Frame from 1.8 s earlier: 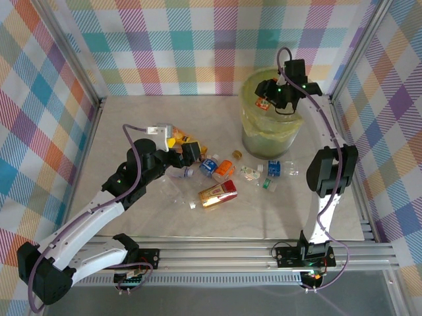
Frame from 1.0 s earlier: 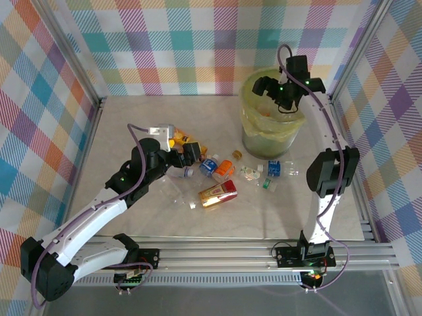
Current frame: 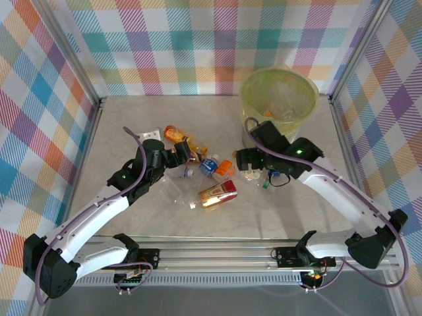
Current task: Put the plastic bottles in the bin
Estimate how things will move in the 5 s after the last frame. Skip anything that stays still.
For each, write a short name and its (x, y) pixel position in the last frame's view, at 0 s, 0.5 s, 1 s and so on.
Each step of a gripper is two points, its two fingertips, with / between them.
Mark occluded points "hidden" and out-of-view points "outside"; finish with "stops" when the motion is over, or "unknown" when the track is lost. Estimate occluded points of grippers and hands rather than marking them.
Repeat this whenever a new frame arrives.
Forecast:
clear bottle with green-and-white label: (255, 176) (255, 176) (255, 176) (254, 177) (252, 178) (251, 179) (250, 180) (251, 176) (250, 147) (249, 109) (263, 103)
robot's right gripper: (244, 158)/(271, 155) (244, 184)/(268, 176) (243, 182)/(265, 173) (243, 182)/(263, 173) (245, 182)/(260, 176) (243, 185)/(259, 178) (242, 186)/(256, 180) (245, 182)/(257, 177) (237, 158)/(250, 153) (246, 98)/(261, 96) (266, 81)/(281, 84)

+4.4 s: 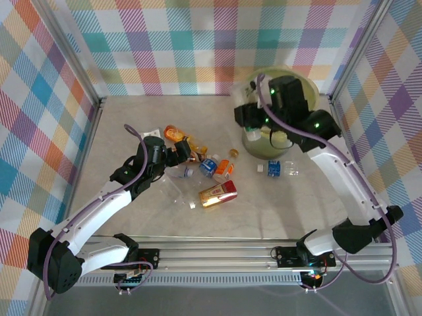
clear bottle with green-and-white label: (247, 111) (260, 105) (274, 99) (277, 103) (277, 110) stops
robot's right gripper: (238, 111)/(253, 107) (263, 81)/(278, 83) (271, 94)/(284, 96) (267, 104)/(282, 106) (264, 102)/(287, 106) (276, 103)/(302, 108) (297, 140)/(324, 151) (292, 166)/(311, 184) (289, 162)/(304, 181) (284, 162)/(297, 181) (283, 161)/(294, 178)

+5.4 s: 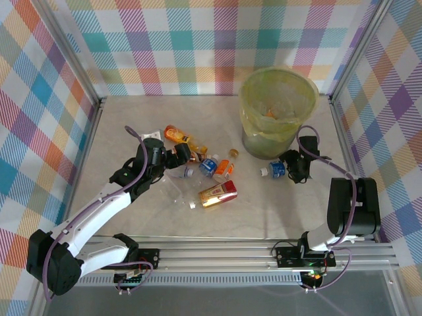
clear bottle with blue label: (281, 169) (285, 173) (289, 174) (315, 149) (304, 109) (291, 83) (283, 89) (281, 107) (280, 113) hidden hidden
robot's right gripper: (284, 160)/(292, 174) (281, 162)/(291, 175) (288, 166)/(296, 174) (316, 136)/(327, 143) (306, 94)/(319, 97) (286, 60)/(299, 58) (278, 77)/(290, 75) (278, 94)/(295, 91) (275, 92)/(294, 90) (263, 97)/(278, 98) (253, 108)/(263, 109)

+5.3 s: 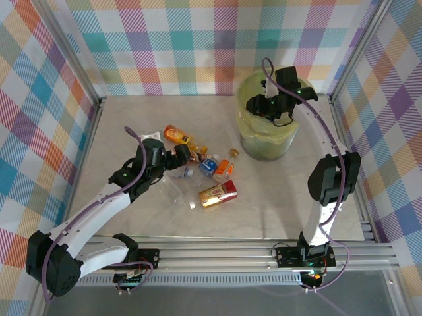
red-and-gold label bottle: (216, 195) (216, 195) (216, 195) (216, 195) (216, 195) (216, 195) (220, 198) (223, 200) (235, 195) (251, 173) (265, 111)
robot's left gripper: (162, 155)/(184, 149) (156, 162)/(179, 154) (146, 175)/(167, 164) (144, 182)/(164, 170) stops
robot's right gripper: (247, 111)/(255, 113) (243, 109)/(251, 113) (255, 107)/(271, 111) (255, 134)/(283, 137) (229, 186)/(254, 194) (215, 191)/(237, 202) (209, 189)/(229, 202) (215, 193)/(234, 207) (229, 196)/(242, 206) (244, 171)/(259, 178) (256, 101)/(273, 105)

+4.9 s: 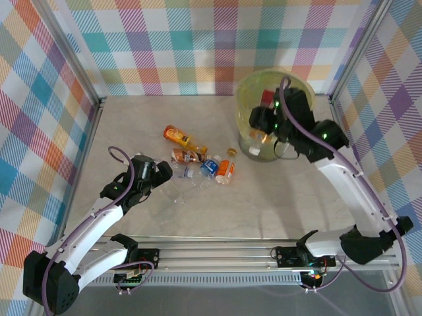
red-and-gold label bottle: (263, 120) (273, 75) (278, 89) (283, 102) (289, 112) stops
clear bottle with white label: (171, 189) (171, 189) (171, 189) (171, 189) (171, 189) (171, 189) (171, 189) (171, 189) (169, 191) (165, 192) (182, 166)
robot's left gripper: (144, 180)/(165, 168) (144, 180)/(164, 168) (144, 179)/(165, 167) (144, 179)/(165, 167) (145, 179)/(165, 167) (145, 179)/(166, 167) (147, 181)/(167, 169) (151, 185)/(172, 174) (156, 190)/(172, 179) (158, 189)/(167, 183) (154, 173)/(164, 167)
robot's right gripper: (255, 116)/(271, 120) (266, 73)/(282, 76) (276, 89)/(291, 89) (274, 103)/(295, 101) (274, 101)/(298, 98) (273, 98)/(299, 97) (268, 111)/(296, 112) (263, 128)/(291, 128) (265, 128)/(294, 130) (263, 128)/(291, 130) (267, 136)/(294, 141)

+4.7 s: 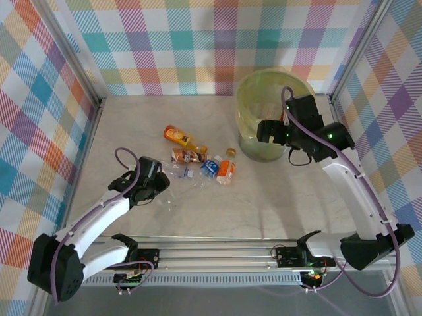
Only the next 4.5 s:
clear bottle with white label: (163, 192) (194, 149) (225, 106) (251, 75) (258, 89) (265, 102) (262, 109) stops
robot's left gripper: (154, 187)/(164, 181) (161, 153)/(170, 148) (212, 88)/(222, 88) (250, 70)/(259, 74) (255, 75)/(263, 80) (255, 80)/(268, 87) (251, 73)/(268, 82) (217, 52)/(243, 60) (169, 107)/(196, 110) (136, 150)/(161, 142)
robot's right gripper: (263, 131)/(291, 133) (269, 145)/(296, 151) (276, 158)/(302, 166) (273, 167)/(298, 176) (271, 170)/(295, 179) (272, 170)/(297, 179) (273, 168)/(297, 178) (261, 166)/(285, 174) (232, 174)/(254, 178) (219, 167)/(237, 169)

